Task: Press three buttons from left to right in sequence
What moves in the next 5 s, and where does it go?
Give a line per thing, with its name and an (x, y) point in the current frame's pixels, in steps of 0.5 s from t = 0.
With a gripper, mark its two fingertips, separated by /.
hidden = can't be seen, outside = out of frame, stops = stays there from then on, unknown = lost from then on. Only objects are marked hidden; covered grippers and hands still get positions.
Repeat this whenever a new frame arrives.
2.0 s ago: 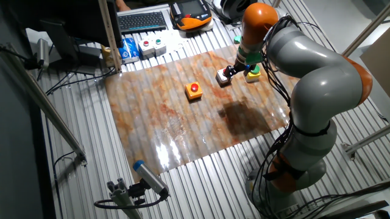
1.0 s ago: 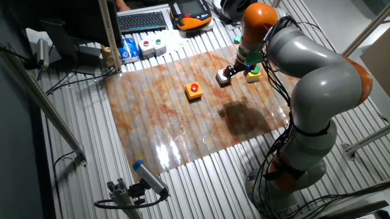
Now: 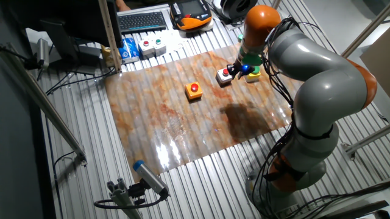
gripper: (232, 78)/(237, 78) (235, 77)/(235, 77) (235, 77)/(235, 77) (239, 76)/(239, 76) (245, 79)/(245, 79) (248, 79)/(248, 79) (251, 82)/(251, 82) stops

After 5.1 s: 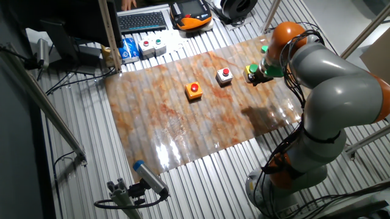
gripper: (253, 84)/(253, 84) (253, 84)/(253, 84) (253, 85)/(253, 85) (253, 84)/(253, 84) (253, 85)/(253, 85) (253, 84)/(253, 84) (256, 81)/(256, 81) (261, 77)/(261, 77) (264, 73)/(264, 73) (263, 71)/(263, 71) (264, 68)/(264, 68)

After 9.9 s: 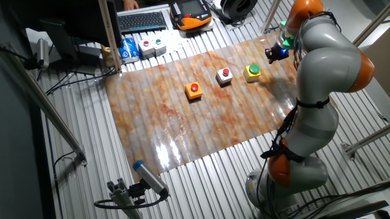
gripper: (268, 62)/(268, 62) (266, 62)/(266, 62) (262, 62)/(262, 62) (260, 62)/(260, 62) (258, 62)/(258, 62) (257, 63)/(257, 63) (255, 63)/(255, 63) stops

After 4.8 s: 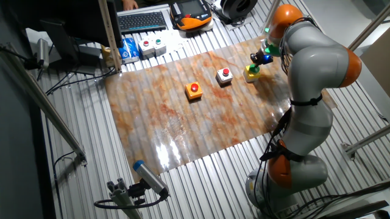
gripper: (254, 66)/(254, 66) (254, 66)/(254, 66) (254, 66)/(254, 66) (253, 67)/(253, 67) (255, 64)/(255, 64) (252, 61)/(252, 61) (246, 59)/(246, 59) (242, 59)/(242, 59) (238, 61)/(238, 61) (235, 63)/(235, 63) (235, 64)/(235, 64)

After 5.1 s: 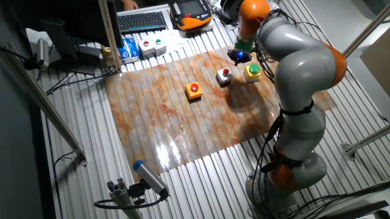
gripper: (235, 64)/(235, 64) (235, 64)/(235, 64) (235, 64)/(235, 64) (234, 64)/(234, 64) (234, 64)/(234, 64) (234, 64)/(234, 64) (232, 63)/(232, 63) (228, 62)/(228, 62) (224, 63)/(224, 63) (224, 59)/(224, 59) (227, 66)/(227, 66)

